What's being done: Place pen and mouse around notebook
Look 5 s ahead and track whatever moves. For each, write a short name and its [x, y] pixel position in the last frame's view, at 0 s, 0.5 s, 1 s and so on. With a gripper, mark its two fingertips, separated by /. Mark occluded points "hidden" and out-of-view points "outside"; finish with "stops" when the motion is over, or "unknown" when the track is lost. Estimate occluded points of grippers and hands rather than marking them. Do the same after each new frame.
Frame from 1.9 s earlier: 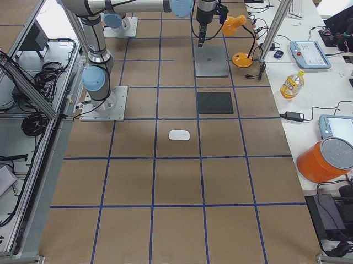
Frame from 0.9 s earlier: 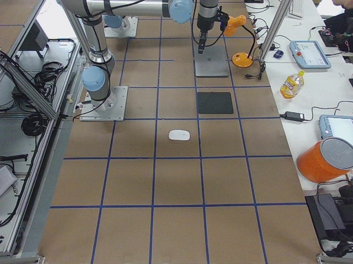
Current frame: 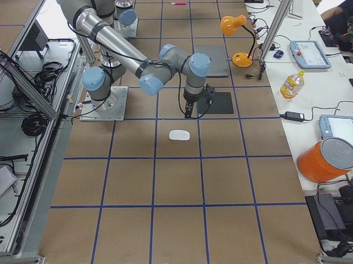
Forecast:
white computer mouse: [179, 135] [179, 135] [179, 135] [179, 135] [180, 134] [184, 132] [195, 119] [212, 100] [216, 96] [215, 98] [214, 101]
pink pen: [179, 3] [179, 3] [179, 3] [179, 3] [179, 3] [179, 2] [178, 3] [178, 6] [178, 23] [179, 41] [180, 51]
robot's left gripper: outside outside/[180, 0] outside/[180, 5] [178, 3]/[180, 7] [178, 4]/[180, 7] [178, 5]/[179, 6] [179, 3]/[179, 3] [178, 7]/[179, 8] [177, 24]/[179, 25] [179, 42]/[181, 43] [179, 54]/[181, 54]
robot's right gripper: [189, 104]/[187, 119] [181, 120]/[180, 135] [181, 125]/[181, 139] [180, 128]/[180, 142] [179, 131]/[180, 142] [181, 131]/[181, 140] [197, 118]/[198, 127] [212, 96]/[213, 105] [216, 91]/[217, 99] [215, 95]/[215, 103] [213, 98]/[214, 106]

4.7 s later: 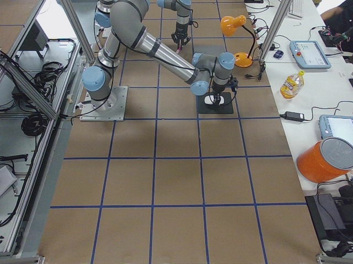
pink pen: [179, 48] [181, 54] [181, 58] stops
robot's left gripper: [179, 49]/[181, 49] [180, 56]/[182, 57] [183, 58]/[185, 58] [181, 60]/[183, 60] [177, 58]/[184, 59] [179, 45]/[191, 49] [181, 23]/[191, 28] [181, 3]/[187, 9] outside outside outside
robot's right gripper: [214, 97]/[215, 105] [214, 98]/[214, 106] [216, 89]/[217, 101] [216, 61]/[217, 73] [206, 34]/[207, 46] [195, 32]/[195, 43] stops

